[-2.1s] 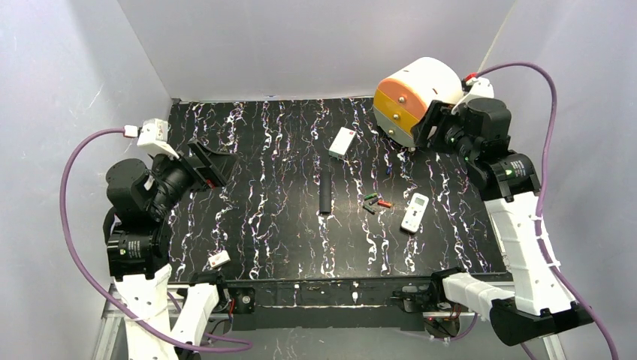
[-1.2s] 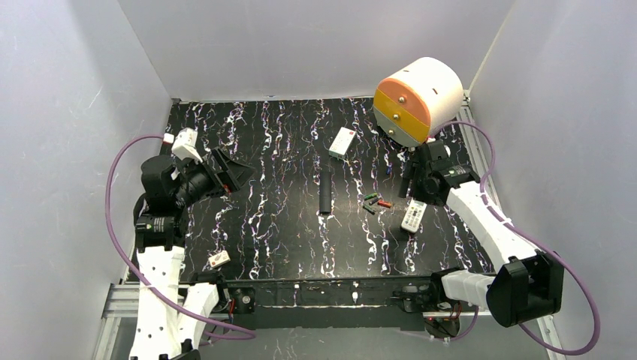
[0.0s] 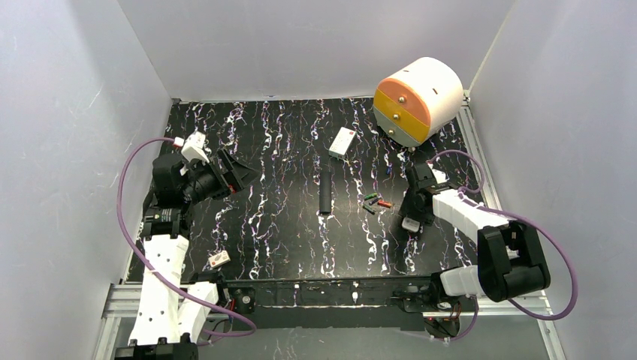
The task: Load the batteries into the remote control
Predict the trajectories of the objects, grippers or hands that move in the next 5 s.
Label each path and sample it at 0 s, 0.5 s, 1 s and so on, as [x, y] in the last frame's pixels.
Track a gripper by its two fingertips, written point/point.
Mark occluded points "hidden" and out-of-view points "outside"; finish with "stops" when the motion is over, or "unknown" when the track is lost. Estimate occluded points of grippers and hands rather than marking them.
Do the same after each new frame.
white remote control: [415, 212] [345, 181] [305, 175] [292, 177] [291, 177] [286, 180] [285, 179] [288, 177] [291, 194] [295, 204] [296, 210]
grey battery cover: hidden hidden hidden hidden hidden hidden hidden hidden [300, 198] [304, 206] [305, 212]
robot's left gripper: [241, 181]/[259, 172] [266, 177]/[273, 164] [290, 171]/[293, 160] [292, 171]/[293, 164] [292, 170]/[293, 163] [280, 172]/[284, 163] [278, 179]/[282, 169] [272, 184]/[285, 178] [279, 195]/[283, 197] [282, 202]/[285, 205] [288, 209]/[289, 211]
robot's right gripper: [405, 215]/[420, 221] [341, 176]/[349, 181] [301, 184]/[302, 188] [289, 186]/[289, 190] [288, 184]/[293, 190] [280, 189]/[295, 182] [285, 195]/[290, 192] [294, 188]/[296, 186] [304, 207]/[304, 203] [309, 216]/[307, 212] [310, 220]/[308, 216]

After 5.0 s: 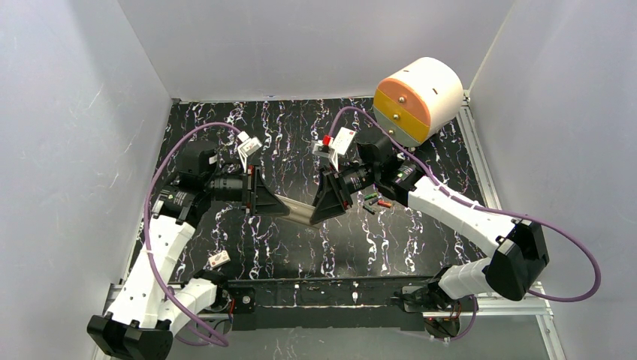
white remote control: [297, 210] [295, 210] [296, 209] [293, 223] [291, 233] stops
grey battery cover: [306, 212] [304, 212] [306, 210] [303, 223] [300, 233] stops
robot's left gripper: [288, 209]/[289, 210] [289, 209]/[290, 211] [291, 208]/[293, 206] [287, 226]/[289, 224] stops
robot's right gripper: [310, 220]/[308, 216] [309, 221]/[307, 210] [321, 197]/[332, 197] [310, 218]/[318, 220] [301, 227]/[309, 230] [300, 230]/[310, 233] [304, 231]/[308, 232] [302, 229]/[306, 231] [301, 228]/[308, 230] [300, 228]/[307, 231] [298, 223]/[302, 227]

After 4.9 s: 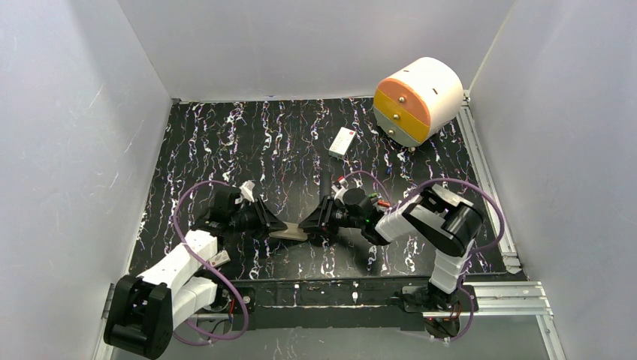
white remote control: [289, 232] [289, 230] [289, 231] [288, 228] [284, 227] [296, 209] [298, 213] [293, 216] [284, 180] [283, 171] [285, 177]
grey battery cover: [298, 232] [297, 229] [298, 223] [323, 229] [334, 241] stops
robot's left gripper: [285, 230]/[288, 228] [284, 228]/[287, 225] [283, 227]/[286, 225] [284, 226]/[287, 224] [282, 223]/[286, 222] [292, 208]/[295, 208] [294, 210]/[295, 212] [290, 213]/[292, 219] [277, 168]/[285, 177] [282, 160]/[285, 163] [282, 156]/[285, 156]
robot's right gripper: [298, 224]/[303, 229] [300, 222]/[304, 226] [306, 214]/[310, 219] [330, 217]/[338, 223] [341, 219]/[348, 221] [316, 214]/[331, 202] [312, 240]/[311, 228] [304, 240]/[303, 235] [288, 208]/[287, 205] [285, 199]/[283, 196] [287, 205]/[285, 203]

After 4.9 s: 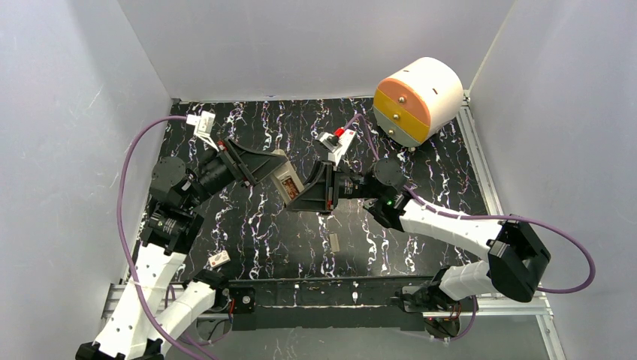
white remote control: [286, 177] [285, 178] [274, 184] [267, 196] [274, 205] stops
robot's left gripper: [280, 156]/[284, 156] [284, 157]/[285, 157] [275, 159]/[277, 158] [261, 174]/[264, 172] [271, 181]/[274, 181] [274, 183]/[277, 182] stops
robot's right gripper: [287, 205]/[285, 203] [286, 205]/[285, 203] [292, 198]/[292, 194] [355, 179]/[371, 181] [378, 197]/[393, 196] [366, 198]/[380, 196] [361, 193]/[375, 190] [364, 197]/[374, 186] [366, 200]/[372, 191] [367, 194]/[370, 189] [361, 188]/[363, 186]

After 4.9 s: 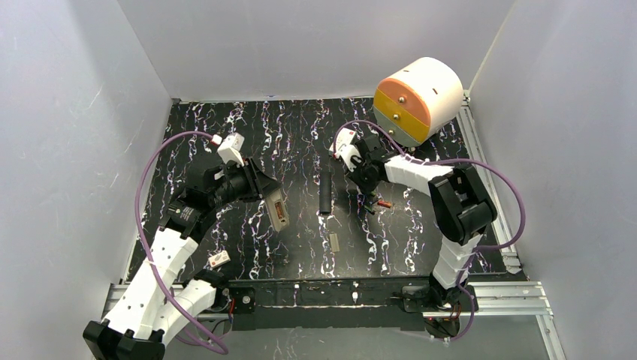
white remote control: [276, 208] [277, 208] [277, 209] [277, 209] [287, 203] [297, 196] [301, 193] stops
robot's left gripper: [277, 184]/[280, 184] [277, 185]/[280, 184] [278, 186]/[281, 185] [277, 186]/[281, 185] [285, 179]/[287, 178] [295, 172]/[297, 170] [298, 172]/[299, 170] stops
robot's right gripper: [361, 190]/[365, 186] [358, 188]/[365, 181] [361, 190]/[366, 185] [362, 189]/[364, 187] [366, 177]/[369, 176] [328, 166]/[331, 165] [301, 178]/[304, 176] [301, 183]/[303, 181] [302, 189]/[306, 185] [302, 190]/[312, 181] [303, 188]/[317, 177]

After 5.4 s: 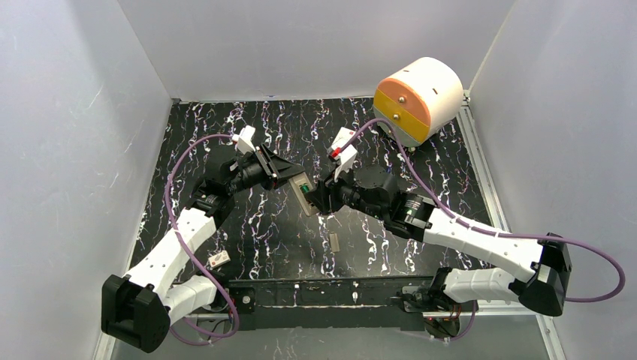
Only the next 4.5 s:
white remote control: [304, 192] [304, 192] [304, 192] [304, 190] [305, 184] stops
robot's left gripper: [302, 171]/[304, 169] [303, 171]/[304, 169] [303, 172]/[304, 170] [302, 169]/[303, 167] [301, 162]/[302, 159] [303, 158]/[304, 156] stops
robot's right gripper: [305, 194]/[316, 184] [306, 194]/[314, 187] [304, 197]/[318, 185] [307, 182]/[328, 176] [329, 170]/[334, 190] [313, 166]/[312, 189] [308, 165]/[306, 187] [306, 168]/[304, 187] [304, 170]/[303, 185] [316, 166]/[316, 185]

